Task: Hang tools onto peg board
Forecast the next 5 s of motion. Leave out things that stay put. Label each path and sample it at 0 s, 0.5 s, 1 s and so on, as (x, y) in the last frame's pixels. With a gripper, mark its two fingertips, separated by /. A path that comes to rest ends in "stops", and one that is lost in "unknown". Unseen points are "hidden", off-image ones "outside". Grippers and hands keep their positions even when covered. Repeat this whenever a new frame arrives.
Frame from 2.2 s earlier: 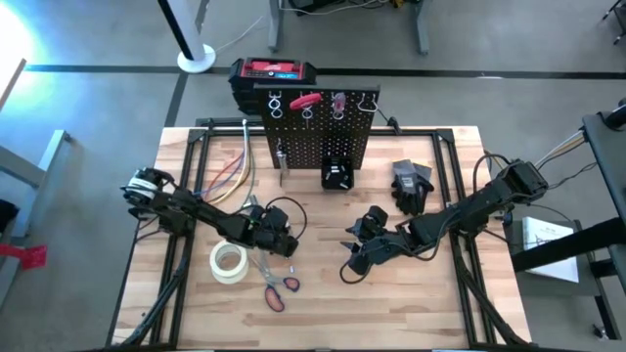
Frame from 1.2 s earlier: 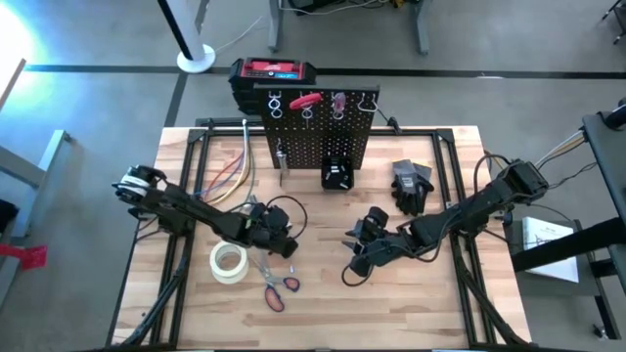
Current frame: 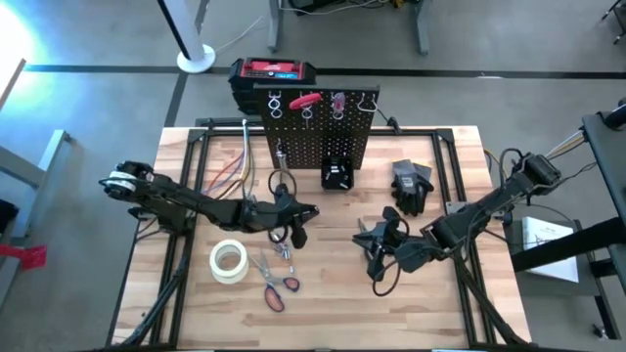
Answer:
short silver socket: (317, 210) (321, 188) (325, 178) (338, 174) stops
robot's left gripper: (317, 208)/(318, 211) (320, 188)/(322, 191) (321, 174)/(322, 176) (337, 173)/(338, 175) (335, 168)/(337, 171) (333, 165)/(338, 173) (334, 188)/(339, 198) (308, 218)/(311, 229) (285, 238)/(288, 249) (274, 235)/(278, 245) (273, 241)/(277, 248)
robot's right gripper: (353, 239)/(354, 237) (356, 227)/(357, 226) (359, 222)/(359, 221) (360, 222)/(361, 221) (361, 221)/(362, 220) (360, 225)/(361, 224) (362, 230)/(363, 229) (355, 250)/(356, 241) (331, 252)/(334, 236) (293, 251)/(299, 239) (286, 251)/(291, 239)

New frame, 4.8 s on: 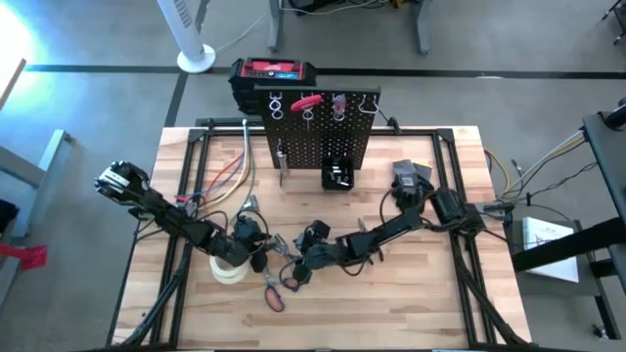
long silver socket: (281, 242) (282, 241) (283, 240) (285, 239) (287, 235) (287, 233) (288, 233) (294, 232) (312, 213) (336, 194) (340, 179)
short silver socket: (287, 253) (288, 254) (289, 254) (291, 254) (293, 254) (296, 254) (298, 254) (300, 254) (304, 253) (309, 251) (313, 251)
robot's left gripper: (271, 238)/(275, 245) (278, 241)/(282, 248) (290, 247)/(293, 254) (289, 233)/(293, 240) (282, 230)/(287, 237) (281, 234)/(286, 240) (281, 234)/(285, 241) (279, 231)/(283, 239) (274, 229)/(278, 237) stops
robot's right gripper: (287, 253)/(293, 241) (291, 251)/(296, 239) (291, 251)/(296, 239) (292, 239)/(298, 228) (296, 239)/(299, 233) (293, 237)/(295, 231) (294, 235)/(294, 233) (300, 239)/(300, 236) (321, 215)/(322, 212) (344, 198)/(346, 195) (348, 180)/(349, 178)

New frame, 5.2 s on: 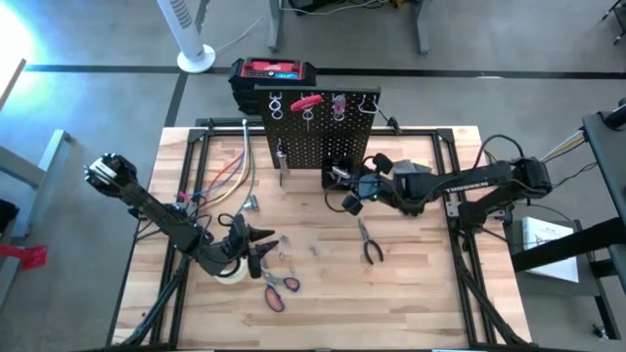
short silver socket: (314, 251) (318, 250) (323, 249) (329, 249) (333, 247) (337, 247) (342, 246) (345, 245) (348, 245) (352, 244) (357, 242)
short silver socket: (272, 244) (272, 243) (272, 243) (274, 245) (273, 245) (273, 243) (275, 241) (280, 238) (285, 235) (303, 208) (326, 174)
robot's left gripper: (275, 233)/(279, 242) (276, 238)/(279, 247) (269, 245)/(272, 254) (266, 241)/(269, 251) (267, 240)/(270, 251) (270, 239)/(272, 250) (271, 239)/(272, 246) (272, 241)/(272, 242) (276, 239)/(276, 240) (311, 205)/(311, 207) (328, 171)/(328, 172)
robot's right gripper: (347, 178)/(350, 175) (341, 177)/(350, 166) (339, 207)/(346, 195) (341, 232)/(344, 219) (342, 241)/(344, 226) (343, 243)/(344, 228) (343, 244)/(345, 230) (344, 244)/(346, 230) (348, 247)/(349, 236) (362, 250)/(364, 242) (364, 251)/(366, 243)

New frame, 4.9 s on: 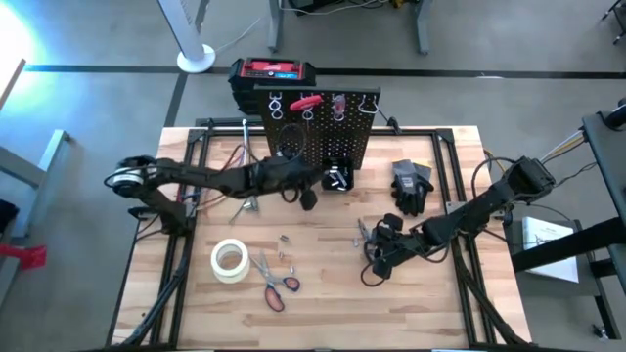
short silver socket: (356, 242) (359, 242) (361, 242) (357, 242) (353, 242) hidden hidden hidden (340, 198) (336, 186) (333, 174)
short silver socket: (324, 174) (336, 174) (336, 185) (336, 185) (336, 185) (336, 185) (336, 185) (336, 185) (336, 185) hidden hidden
robot's left gripper: (325, 173)/(325, 175) (332, 166)/(335, 170) (312, 170)/(319, 181) (287, 205)/(291, 216) (283, 220)/(287, 232) (285, 223)/(289, 235) (283, 230)/(286, 242) stops
robot's right gripper: (365, 250)/(367, 243) (365, 256)/(368, 246) (363, 253)/(368, 242) (357, 246)/(363, 237) (349, 246)/(356, 238) (348, 245)/(352, 239) (352, 243)/(354, 240) (351, 239)/(352, 237) (341, 212)/(342, 210) (332, 169)/(334, 167) (329, 174)/(336, 164)

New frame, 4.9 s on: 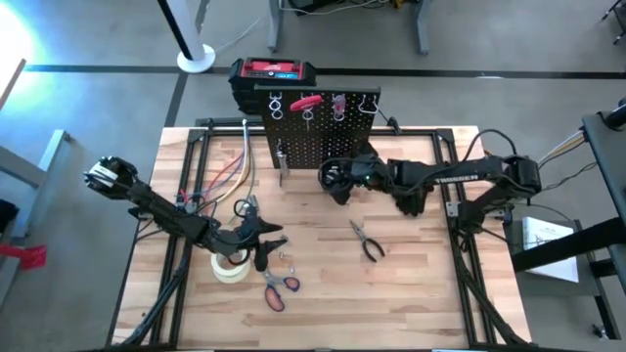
short silver socket: (284, 239) (284, 239) (284, 239) (285, 239) hidden hidden hidden hidden hidden hidden (328, 176)
robot's left gripper: (283, 229)/(287, 240) (276, 233)/(281, 242) (278, 235)/(284, 244) (284, 226)/(294, 236) (274, 227)/(289, 235) (279, 231)/(293, 240) (284, 233)/(289, 237) (287, 231)/(292, 236) (292, 223)/(295, 228) (321, 187)/(324, 192) (324, 170)/(329, 176)
robot's right gripper: (330, 173)/(336, 164) (325, 191)/(332, 178) (326, 210)/(332, 194) (330, 223)/(336, 207) (339, 223)/(345, 207) (339, 222)/(346, 207) (340, 222)/(346, 208) (352, 227)/(358, 214) (360, 225)/(366, 214) (363, 225)/(369, 216) (369, 227)/(375, 219)

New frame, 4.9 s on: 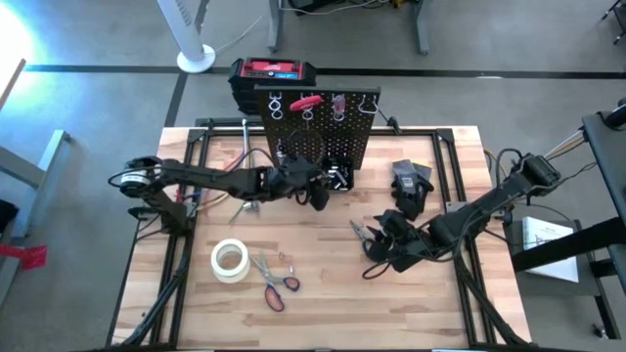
small silver socket: (282, 255) hidden hidden hidden hidden hidden hidden hidden hidden (335, 171) (335, 170)
robot's left gripper: (324, 173)/(328, 177) (325, 169)/(332, 177) (307, 224)/(312, 234) (285, 248)/(291, 256) (280, 249)/(286, 256) (276, 250)/(282, 256) (278, 247)/(279, 248) (309, 209)/(310, 210) (330, 177)/(330, 178) (330, 173)/(332, 175) (326, 169)/(334, 180)
robot's right gripper: (368, 226)/(374, 218) (369, 228)/(375, 220) (349, 255)/(351, 245) (335, 265)/(335, 257) (335, 265)/(336, 257) (336, 265)/(336, 257) (336, 265)/(337, 257) (347, 260)/(348, 252) (356, 259)/(358, 251) stops

